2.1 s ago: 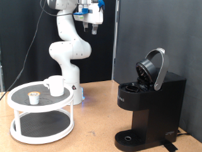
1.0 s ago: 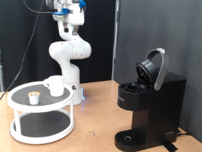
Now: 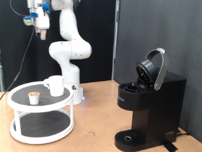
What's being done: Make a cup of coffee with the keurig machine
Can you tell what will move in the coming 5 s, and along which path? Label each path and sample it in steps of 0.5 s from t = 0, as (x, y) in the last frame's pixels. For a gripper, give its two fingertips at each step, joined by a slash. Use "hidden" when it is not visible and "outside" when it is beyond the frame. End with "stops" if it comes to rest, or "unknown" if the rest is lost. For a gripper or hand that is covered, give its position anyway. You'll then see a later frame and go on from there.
white coffee pod with orange rim: (34, 98) (34, 98) (34, 98) (34, 98) (34, 98) (34, 98) (34, 98) (34, 98) (34, 97) (32, 90) (31, 82)
gripper: (39, 37)/(42, 40) (37, 39)/(41, 42) (37, 55)/(40, 58) (35, 71)/(37, 75) (33, 74)/(36, 78) (33, 82)/(36, 87) (32, 89)/(35, 95) (32, 93)/(35, 99) (33, 95)/(35, 99) (31, 89)/(33, 93) (28, 78)/(30, 81)

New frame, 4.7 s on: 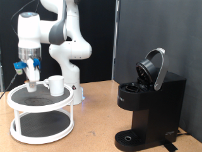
white coffee pod with orange rim: (31, 85) (32, 79) (45, 73) (59, 67) (80, 58) (90, 51) (105, 45) (122, 41) (130, 41) (131, 53) (131, 63)
gripper: (30, 84)/(32, 87) (30, 78)/(32, 81) (50, 71)/(51, 72) (59, 66)/(60, 68) (77, 57)/(80, 58) (84, 53)/(87, 54) (102, 44)/(106, 45) (120, 41)/(124, 41) (127, 41)/(131, 42) (128, 53)/(132, 53) (128, 62)/(132, 63)

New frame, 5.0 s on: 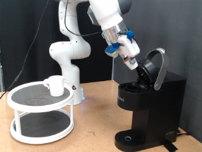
white coffee pod with orange rim: (131, 63) (129, 73) (130, 80) (130, 83) (131, 84) (132, 84) (132, 84) (132, 88) stops
gripper: (128, 62)/(132, 63) (126, 72)/(130, 73) (128, 78)/(132, 81) (128, 81)/(132, 83) (127, 82)/(131, 84) (125, 82)/(132, 86) (124, 75)/(131, 79) (122, 77)/(130, 82) (123, 79)/(131, 84) (122, 74)/(130, 77) (125, 63)/(131, 66)

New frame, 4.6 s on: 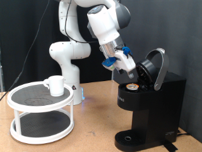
black Keurig lid with silver handle: (152, 69) (152, 69) (152, 69) (152, 69) (152, 69) (152, 69) (152, 69) (152, 69) (152, 69) (149, 69) (143, 71)
gripper: (122, 74)/(130, 77) (125, 60)/(132, 62) (126, 45)/(132, 45) (129, 40)/(136, 40) (145, 33)/(153, 34) (159, 34)/(168, 35) (167, 39)/(178, 40) (169, 45)/(173, 45) (164, 51)/(164, 51) (159, 49)/(159, 49) (143, 52)/(143, 52)

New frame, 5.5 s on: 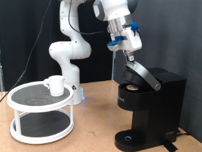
black Keurig lid with silver handle: (141, 76) (140, 80) (139, 83) stops
gripper: (131, 60)/(131, 60) (122, 73)/(122, 73) (118, 85)/(118, 85) (119, 85)/(119, 85) (119, 85)/(119, 85) (119, 82)/(119, 82) (120, 75)/(120, 75) (118, 72)/(118, 72) (106, 69)/(106, 69) (101, 67)/(101, 67) (90, 62)/(90, 62)

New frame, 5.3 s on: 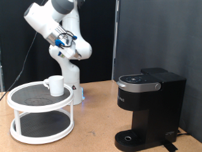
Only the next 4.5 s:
gripper: (81, 59)/(81, 59) (76, 57)/(76, 57) (61, 54)/(61, 54) (52, 52)/(52, 52) (46, 51)/(46, 51) (46, 56)/(43, 59) (49, 68)/(44, 73) (51, 77)/(47, 82) (51, 79)/(48, 84) (50, 81)/(48, 84)

